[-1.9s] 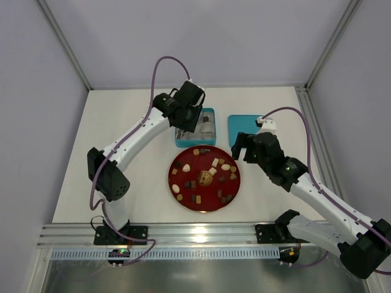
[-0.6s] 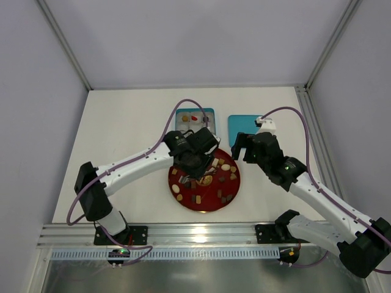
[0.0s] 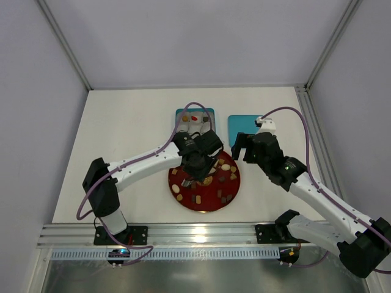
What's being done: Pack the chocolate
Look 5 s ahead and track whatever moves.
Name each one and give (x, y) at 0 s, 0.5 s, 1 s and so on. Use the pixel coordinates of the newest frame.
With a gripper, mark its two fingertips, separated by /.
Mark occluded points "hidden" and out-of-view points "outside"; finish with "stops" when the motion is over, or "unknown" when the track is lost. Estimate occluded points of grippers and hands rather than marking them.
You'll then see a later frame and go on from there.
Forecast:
metal tongs: (199, 176) (199, 175) (199, 175) (199, 170) (192, 150) (185, 131) (181, 130) (181, 131) (181, 132) (180, 132) (183, 130)
robot's left gripper: (195, 176)/(202, 181) (195, 175)/(202, 180) (196, 175)/(202, 179) (196, 171)/(200, 174) (194, 163)/(199, 165) (183, 134)/(188, 136) (178, 130)/(183, 131) (177, 130)/(182, 132) (176, 134)/(181, 135) (175, 133)/(182, 135) (177, 127)/(184, 129)

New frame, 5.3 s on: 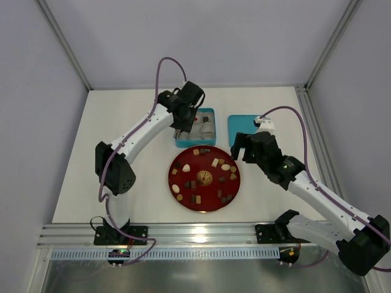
metal tongs: (184, 128) (191, 142) (199, 156) (205, 168) (206, 169) (206, 170) (206, 168) (202, 160) (193, 143) (188, 133) (188, 134)
robot's left gripper: (179, 128)/(186, 130) (191, 149)/(199, 152) (198, 166)/(206, 169) (201, 169)/(208, 172) (201, 170)/(208, 174) (201, 170)/(207, 173) (201, 169)/(206, 172) (201, 165)/(205, 167) (185, 141)/(190, 142) (186, 134)/(190, 136) (185, 135)/(189, 136)

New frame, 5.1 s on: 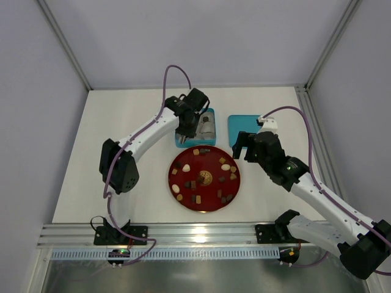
metal tongs: (188, 134) (188, 134) (189, 133) (188, 130) (196, 148) (207, 174) (208, 181) (209, 183) (209, 183) (209, 179) (204, 154)
robot's left gripper: (185, 135)/(189, 136) (185, 136)/(190, 137) (185, 134)/(191, 136) (185, 132)/(192, 134) (194, 147)/(200, 150) (200, 177)/(207, 181) (202, 179)/(209, 185) (203, 182)/(210, 187) (204, 183)/(211, 188) (205, 183)/(209, 186) (202, 160)/(207, 162)

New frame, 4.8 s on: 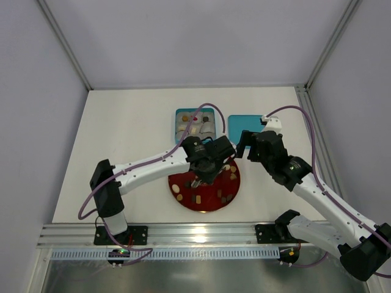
metal tongs: (210, 175) (197, 134) (198, 132) (198, 132) (199, 132) (196, 128) (190, 121) (168, 113) (146, 126) (145, 138) (143, 137)
robot's left gripper: (205, 177)/(209, 180) (196, 140)/(201, 142) (196, 133)/(201, 135) (197, 134)/(201, 135) (197, 134)/(202, 136) (197, 133)/(203, 135) (196, 130)/(202, 132) (157, 115)/(165, 116) (141, 131)/(149, 130) (139, 144)/(149, 142) (136, 146)/(153, 143)

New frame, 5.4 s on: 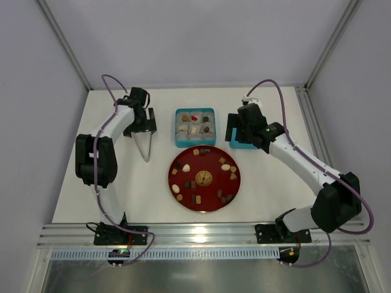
teal box lid: (249, 131) (249, 131) (249, 131) (249, 132) (249, 132) (248, 128) (248, 127) (250, 127) (253, 125) (254, 121) (253, 120)
robot's left gripper: (132, 136)/(151, 133) (131, 121)/(151, 116) (153, 126)/(173, 124) (171, 132)/(190, 132) (189, 129)/(206, 128) (216, 126)/(231, 124) (225, 118)/(240, 116) (226, 122)/(240, 120) (229, 124)/(243, 122) (229, 125)/(243, 122) (234, 125)/(244, 122)
robot's right gripper: (228, 136)/(249, 137) (234, 127)/(247, 128) (264, 129)/(274, 132) (267, 134)/(274, 136) (267, 133)/(271, 134) (268, 134)/(268, 134) (268, 134)/(268, 134) (271, 131)/(271, 131) (274, 128)/(274, 128) (275, 124)/(276, 125) (274, 123)/(274, 123)

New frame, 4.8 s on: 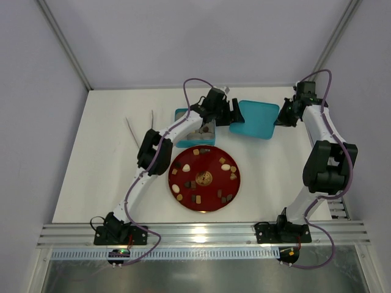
teal box lid: (254, 120) (249, 118) (242, 114) (233, 112) (216, 118) (210, 131) (209, 133) (209, 133) (210, 130) (211, 114) (198, 101)
robot's left gripper: (231, 125)/(244, 122) (237, 122)/(244, 119) (237, 116)/(238, 115) (224, 113)/(225, 113) (207, 121)/(208, 121) (201, 132)/(202, 131) (200, 134)/(200, 134) (198, 136)/(202, 131) (188, 124)/(199, 111) (163, 103)/(174, 90) (151, 108)/(164, 97)
robot's right gripper: (275, 124)/(275, 124) (272, 124)/(273, 124) (266, 123)/(266, 123) (249, 116)/(262, 118) (217, 127)/(233, 118) (200, 152)/(207, 140) (206, 144)/(208, 140) (206, 143)/(207, 141) (207, 141)/(208, 139) (210, 121)/(212, 119) (201, 102)/(202, 102)

